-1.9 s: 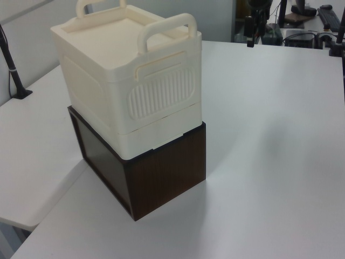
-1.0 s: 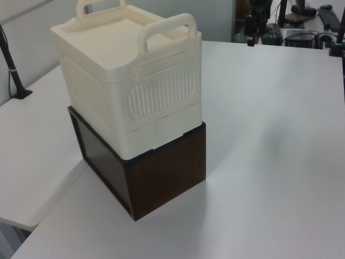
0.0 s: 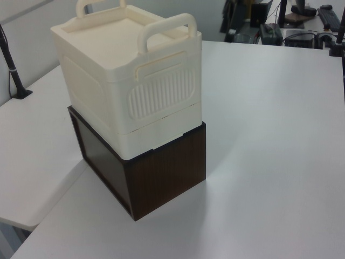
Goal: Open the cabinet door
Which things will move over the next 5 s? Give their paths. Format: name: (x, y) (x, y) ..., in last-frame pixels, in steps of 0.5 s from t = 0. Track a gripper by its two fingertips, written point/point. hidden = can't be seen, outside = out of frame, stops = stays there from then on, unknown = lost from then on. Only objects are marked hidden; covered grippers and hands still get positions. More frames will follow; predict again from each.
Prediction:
cream plastic cabinet door: hidden hidden hidden hidden hidden hidden hidden hidden (172, 61) (177, 58) (179, 56)
gripper: (224, 33)/(228, 42) (204, 57)/(213, 69) (200, 66)/(209, 76) (194, 65)/(201, 72) (196, 69)/(198, 72) (194, 69)/(200, 75) (195, 72)/(198, 76) (195, 73)/(197, 75) (201, 71)/(203, 73) (219, 60)/(222, 63) (238, 30)/(246, 37)

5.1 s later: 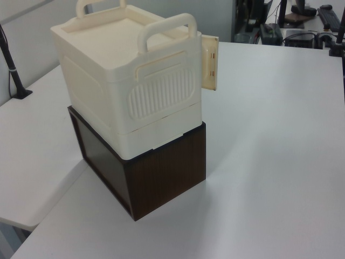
cream plastic cabinet door: (180, 56) (180, 56) (180, 56) (180, 55) (180, 47) (160, 37) (172, 39) (176, 41) (171, 39) (163, 37) (163, 37)
gripper: (239, 25)/(248, 33) (235, 12)/(244, 18) (215, 23)/(225, 31) (204, 44)/(214, 52) (209, 30)/(212, 38) (226, 30)/(227, 39) (236, 38)/(234, 48) (200, 62)/(199, 74) (205, 51)/(202, 63) (225, 43)/(221, 54) (251, 41)/(244, 50)

